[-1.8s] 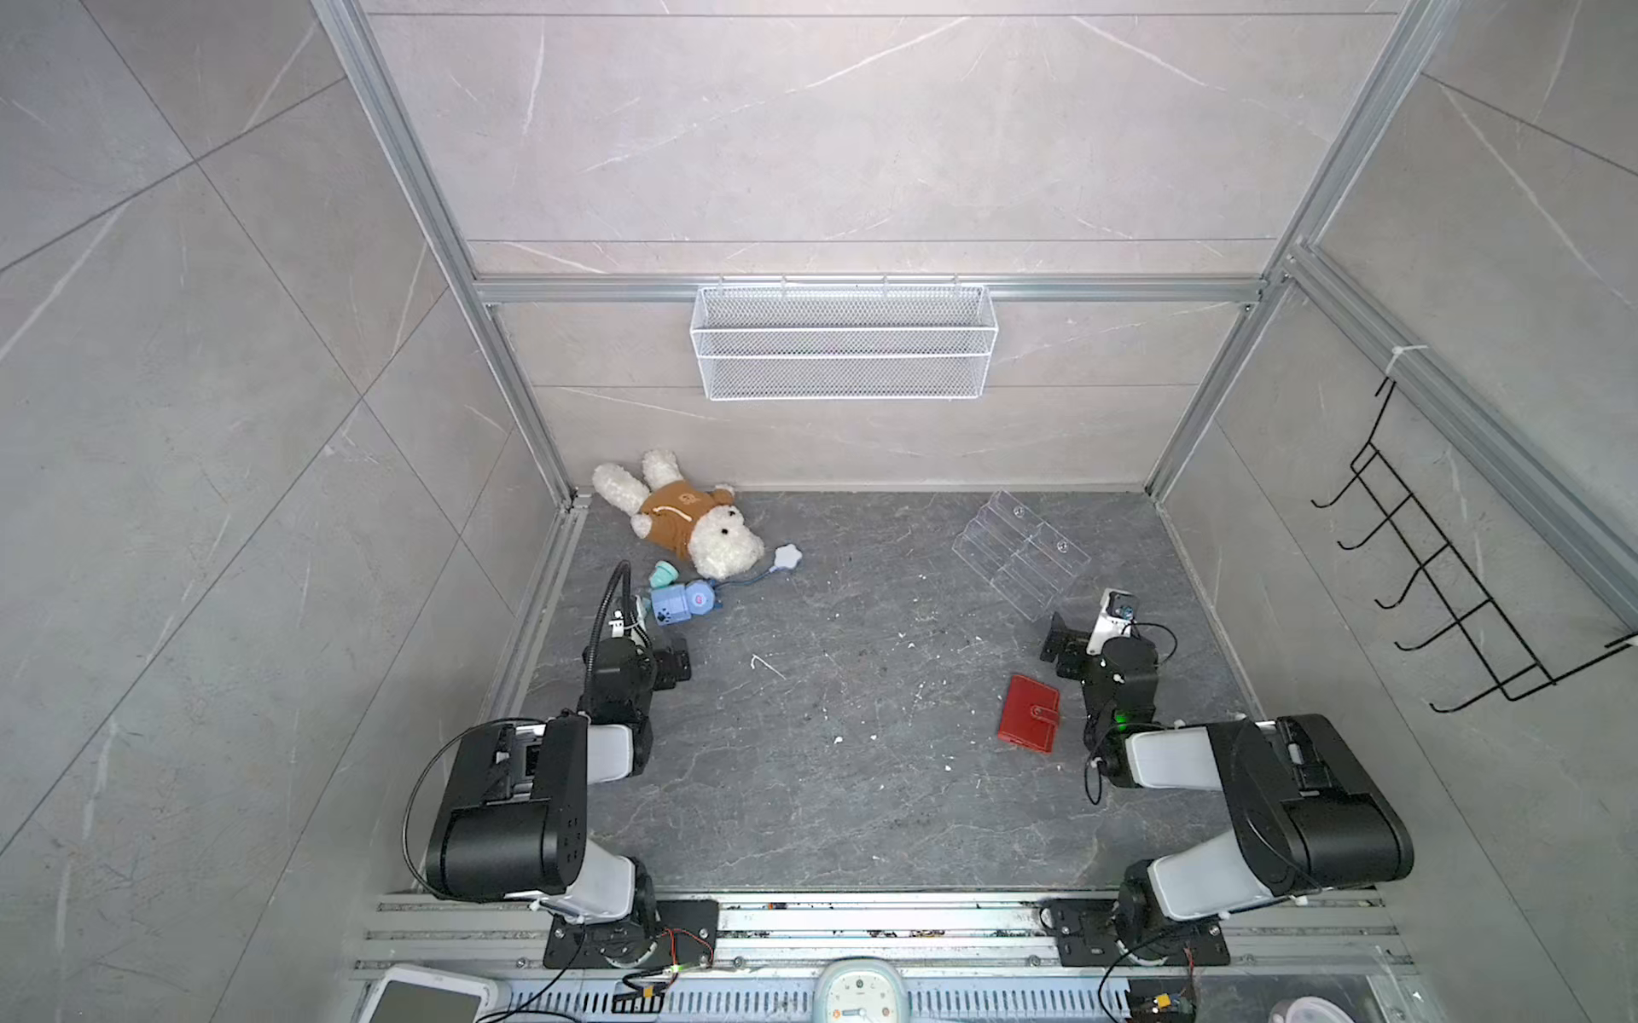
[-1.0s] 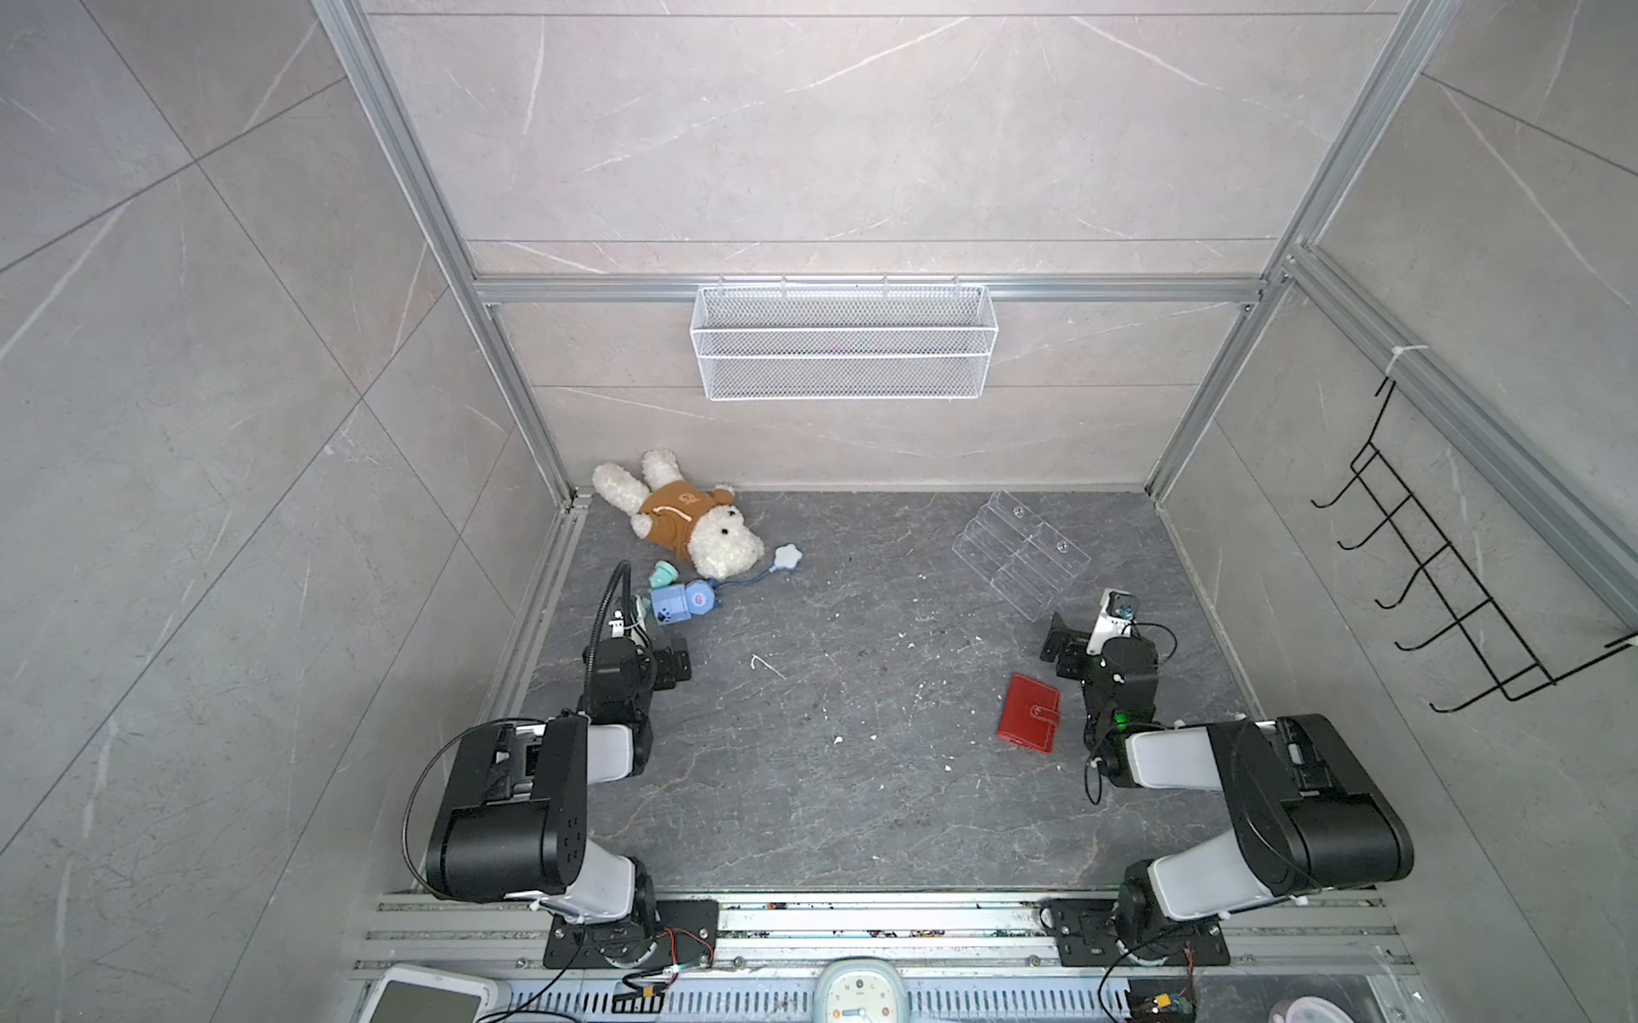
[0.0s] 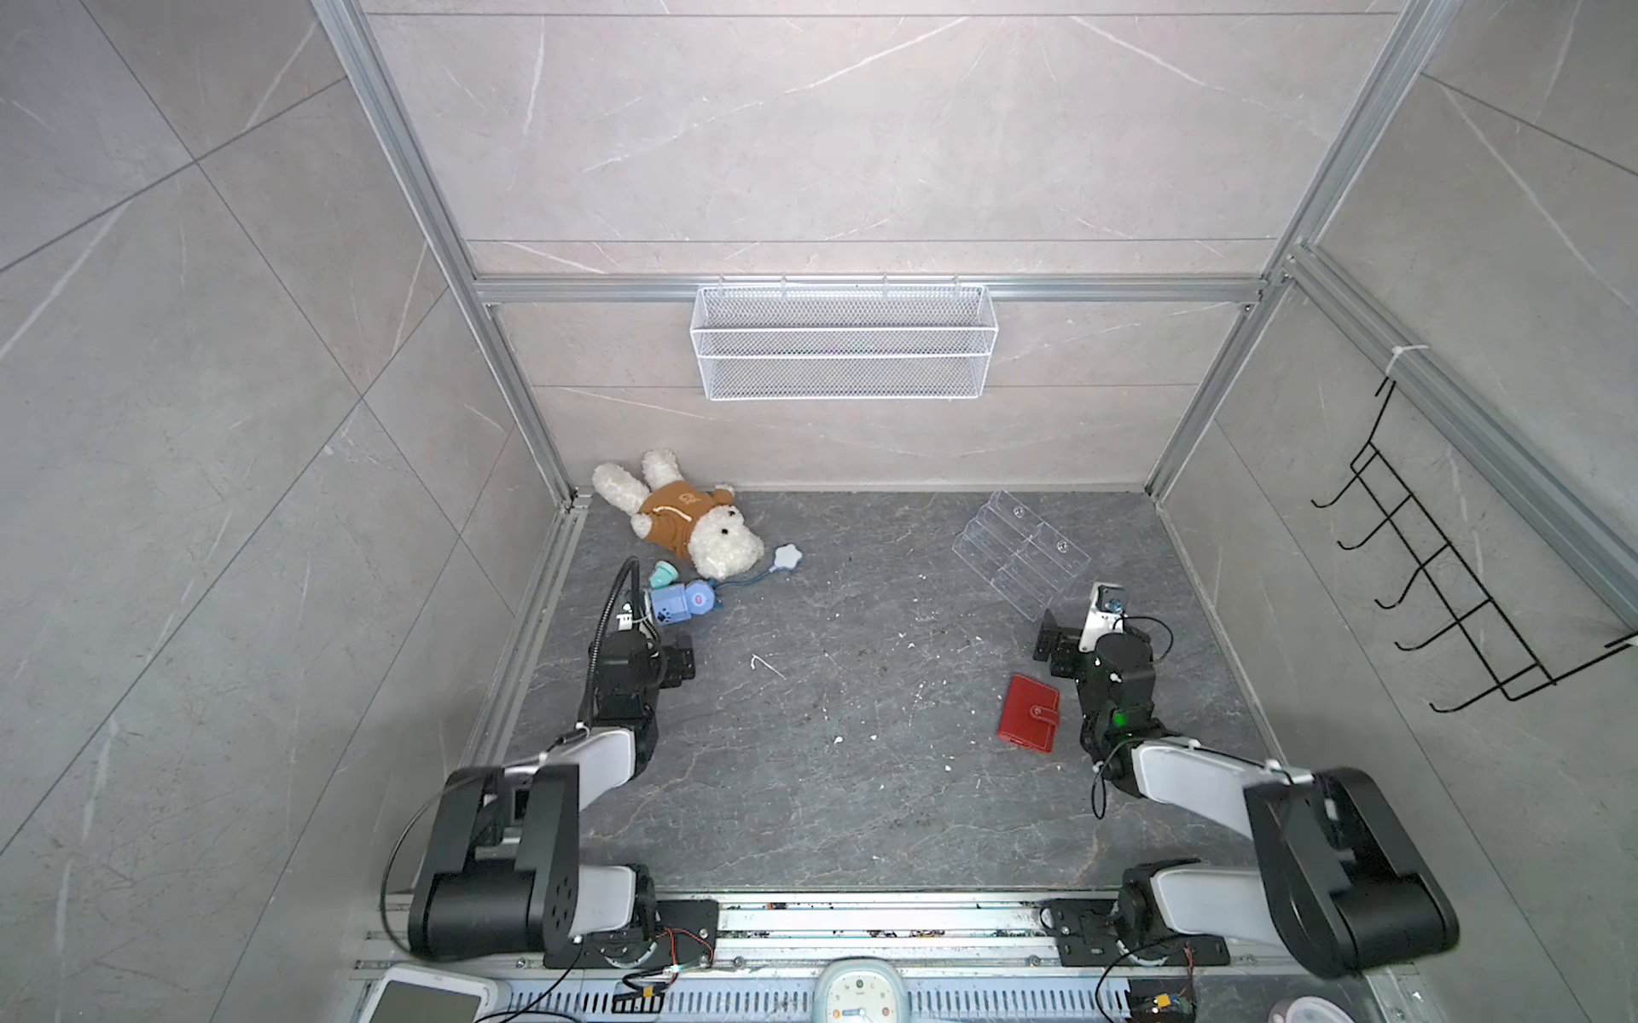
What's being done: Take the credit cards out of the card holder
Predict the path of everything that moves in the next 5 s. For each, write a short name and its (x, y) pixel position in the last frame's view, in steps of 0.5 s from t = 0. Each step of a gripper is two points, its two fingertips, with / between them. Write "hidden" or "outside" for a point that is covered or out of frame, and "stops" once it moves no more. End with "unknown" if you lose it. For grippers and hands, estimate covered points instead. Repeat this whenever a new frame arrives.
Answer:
red card holder: (1029, 711) (1029, 711) (1029, 711) (1029, 711) (1027, 710) (1020, 706) (1012, 702) (978, 708) (938, 715) (905, 710) (880, 701)
robot's left gripper: (621, 636)/(682, 631) (655, 573)/(710, 559) (704, 698)/(747, 680) (722, 713)/(758, 692) (782, 714)/(823, 702) (815, 706)/(855, 696) (838, 698)/(875, 687) (870, 710)/(903, 692) (879, 727)/(909, 704) (868, 734)/(888, 697) (872, 699)/(876, 680)
robot's right gripper: (1048, 612)/(1115, 620) (1037, 601)/(1100, 622) (1043, 711)/(1088, 737) (1032, 731)/(1066, 751) (1027, 737)/(1056, 753) (1031, 730)/(1043, 738) (1027, 732)/(1030, 733) (973, 733)/(975, 733) (942, 738)/(944, 739) (911, 721)/(913, 721) (886, 718)/(887, 718)

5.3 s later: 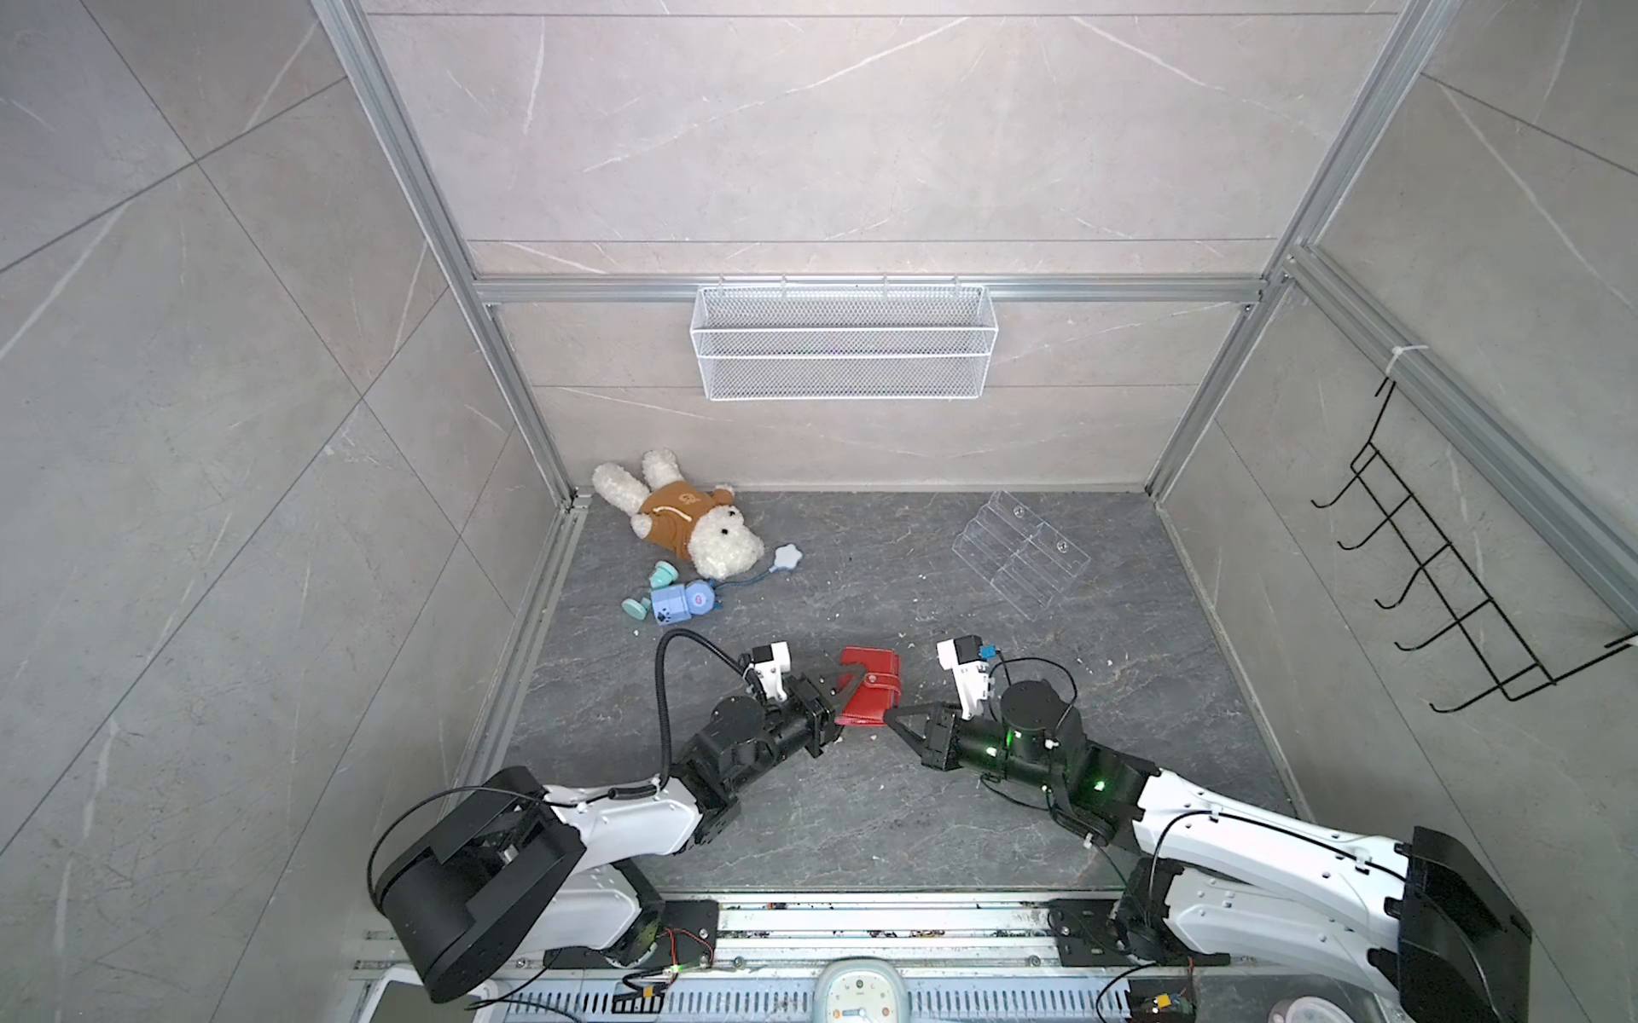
red card holder: (868, 685) (860, 683) (846, 689) (837, 700) (838, 706) (839, 712) stops
robot's left gripper: (864, 686)/(865, 670) (856, 683)/(858, 670) (843, 683)/(844, 678) (824, 694)/(828, 691) (825, 704)/(830, 702) stops
robot's right gripper: (885, 716)/(886, 716) (884, 715)/(885, 715) (879, 715)/(881, 715) (893, 697)/(933, 700) (851, 717)/(908, 709) (842, 724)/(894, 711) (846, 722)/(883, 712) (844, 720)/(864, 714) (844, 719)/(851, 717) stops

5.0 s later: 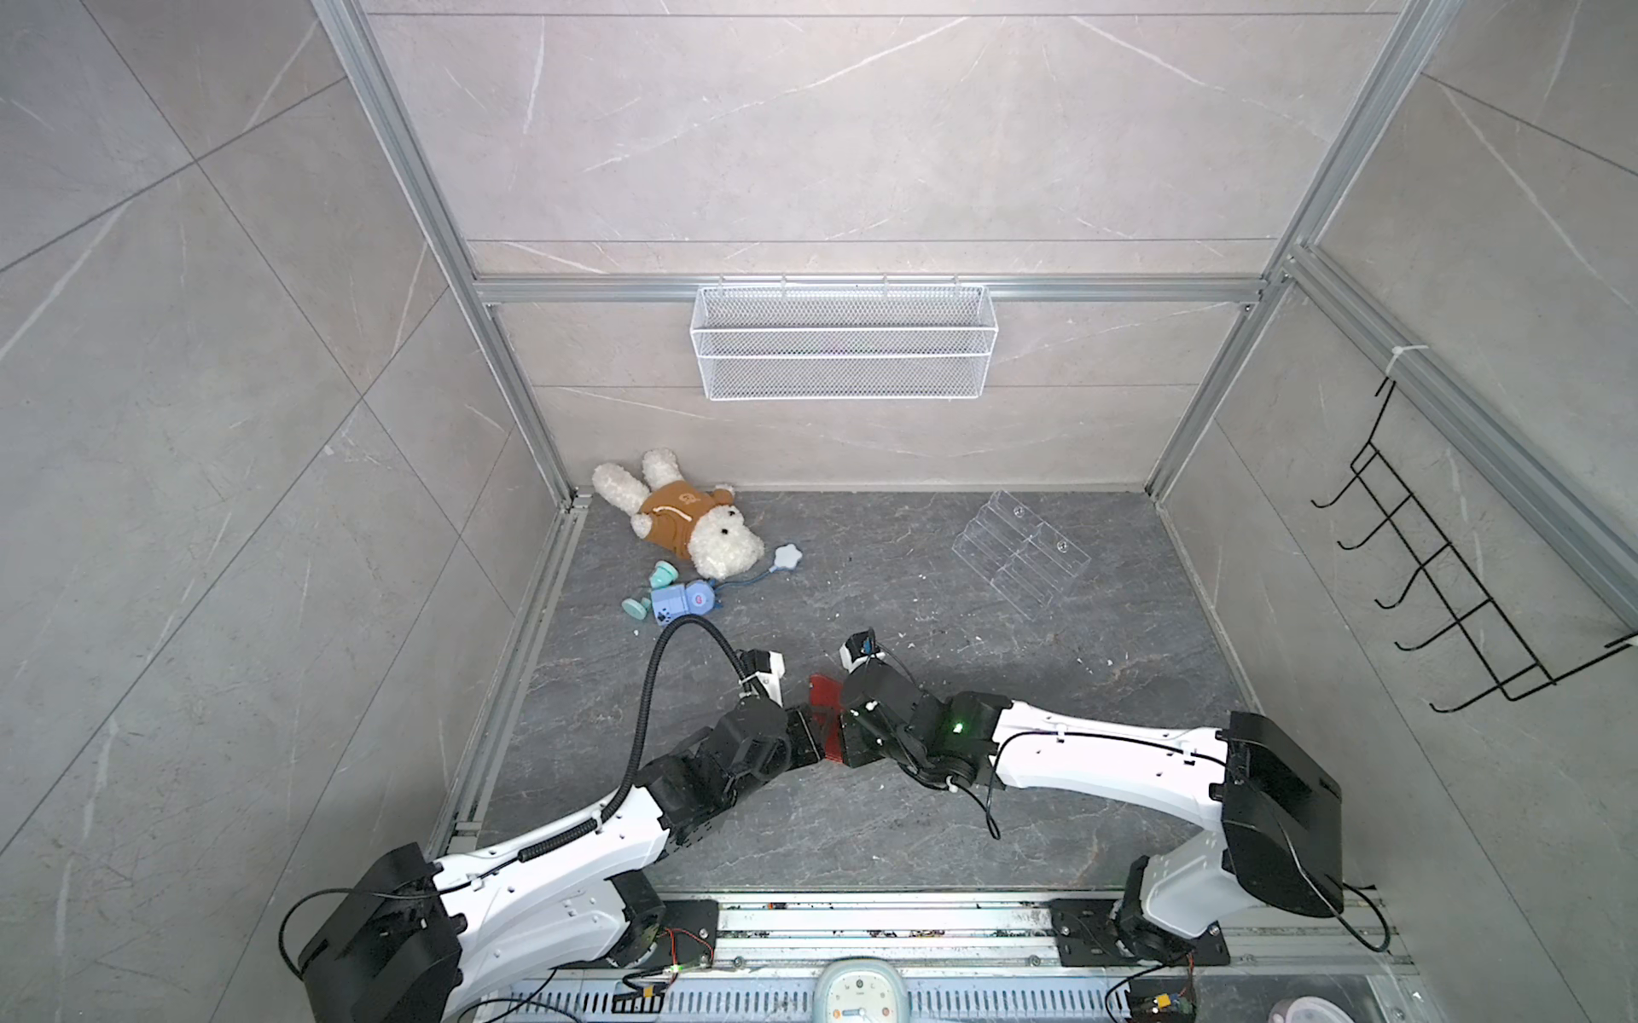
red card holder: (829, 719) (837, 721) (843, 728) (855, 739) (855, 749) (855, 758) (834, 761) (818, 766) (821, 769) (845, 766) (866, 764)
robot's left gripper: (826, 716)/(832, 714) (829, 716)/(835, 714) (832, 724)/(838, 722) (846, 730)/(852, 727) (822, 755)/(845, 742) (800, 752)/(839, 731) (773, 739)/(813, 715) (758, 755)/(799, 731) (749, 761)/(787, 735) (752, 770)/(790, 744) (774, 773)/(808, 751)
robot's right gripper: (847, 717)/(849, 717) (877, 716)/(879, 716) (891, 722)/(893, 722) (908, 736)/(910, 736) (904, 740)/(907, 740) (891, 739)/(894, 739) (833, 733)/(836, 732) (839, 735)/(842, 734) (819, 732)/(822, 731) (901, 729)/(904, 728) (926, 735)/(929, 735)

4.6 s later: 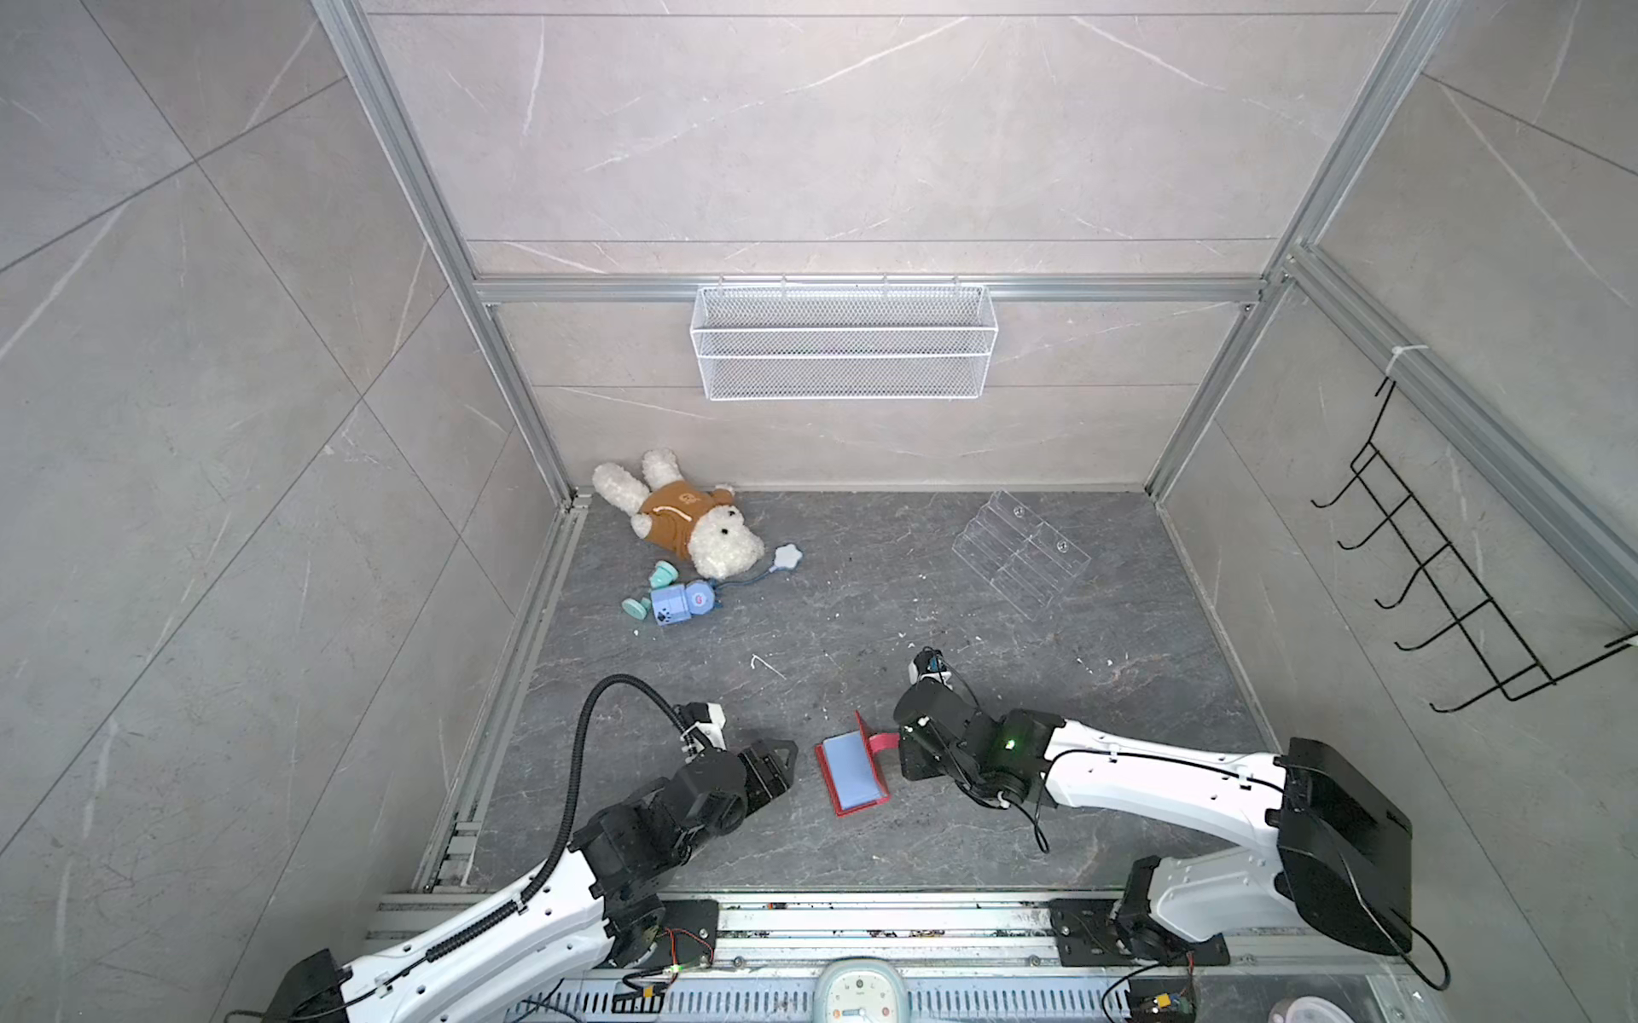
red card holder: (855, 767) (869, 763) (881, 760) stops
robot's left gripper: (756, 772)/(793, 747) (780, 773)/(812, 752) (806, 776)/(826, 762) (815, 783)/(833, 771) (831, 780)/(845, 769) (837, 770)/(840, 768) stops
robot's right gripper: (911, 736)/(914, 736) (937, 734)/(940, 734) (965, 749)/(968, 749) (965, 750)/(968, 751) (960, 748)/(963, 748) (955, 748)/(958, 748) (943, 736)/(992, 740) (868, 741)/(930, 729) (852, 759)/(909, 751) stops

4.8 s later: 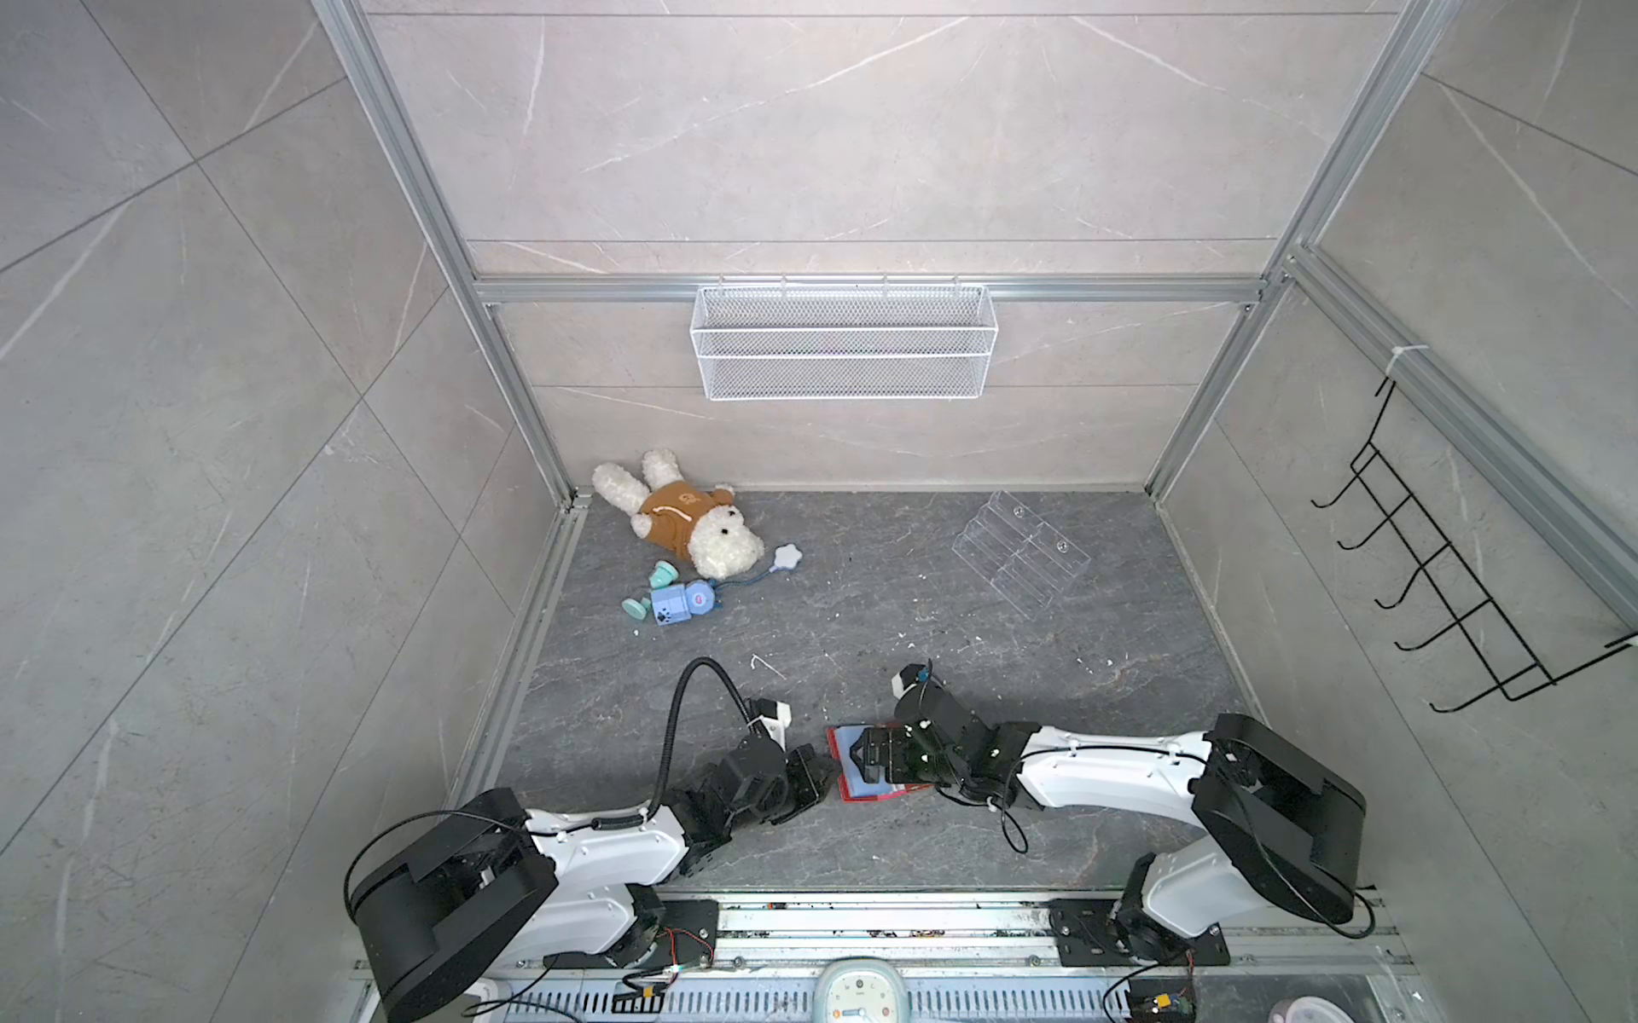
robot's right gripper: (852, 753)/(905, 753) (850, 757)/(905, 754) (850, 764)/(908, 753) (852, 763)/(908, 753) (856, 760)/(905, 751) (860, 759)/(901, 751) (862, 756)/(892, 751) (861, 750)/(901, 744) (870, 750)/(914, 744) (872, 749)/(914, 743) (885, 751)/(924, 747)

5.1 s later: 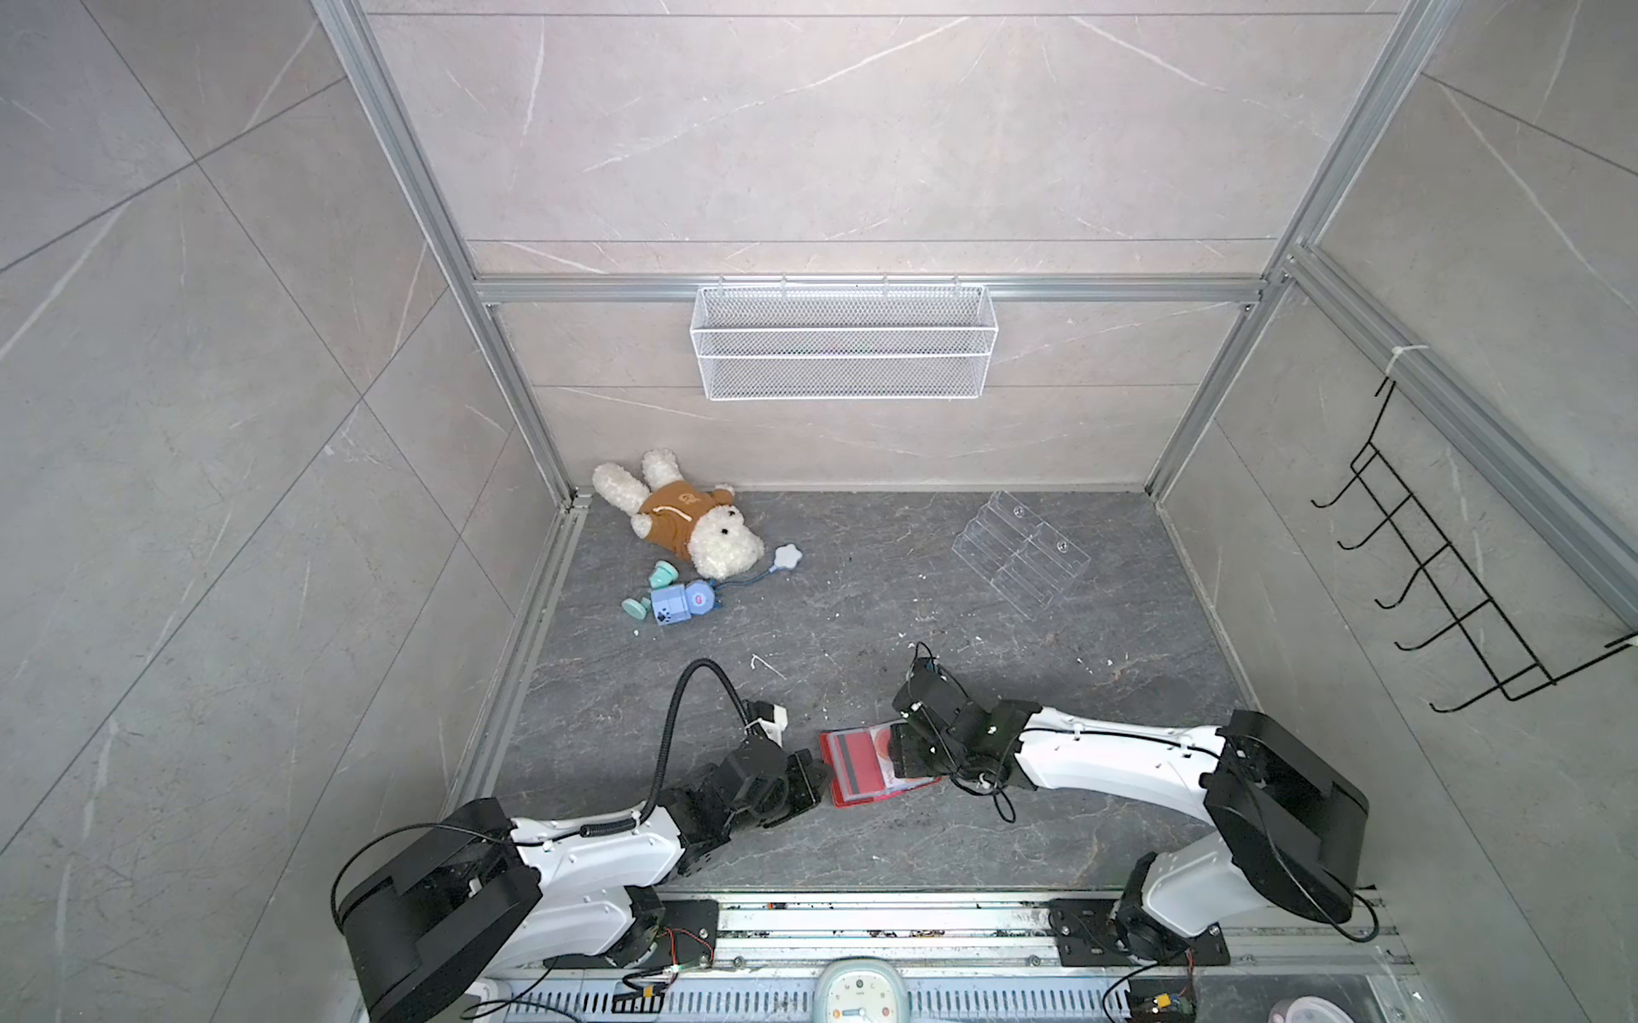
red card holder: (878, 762) (876, 764) (875, 765) (875, 765) (875, 765) (875, 765) (873, 762) (867, 755) (855, 752) (836, 755) (834, 757)
robot's left gripper: (829, 773)/(831, 772) (827, 774)/(828, 774) (824, 776)/(825, 776) (823, 776)/(824, 775) (823, 776)/(824, 775) (823, 776)/(824, 775) (821, 776)/(823, 775) (821, 765)/(822, 765) (805, 763)/(818, 759) (779, 742)/(812, 731) (806, 741)/(827, 734)
robot's right gripper: (890, 750)/(928, 747) (896, 749)/(937, 746) (882, 746)/(921, 745) (878, 754)/(915, 753) (874, 755)/(909, 754) (867, 753)/(898, 753) (880, 755)/(899, 755) (891, 755)/(900, 755) (900, 760)/(908, 760) (903, 755)/(914, 756) (887, 746)/(891, 746)

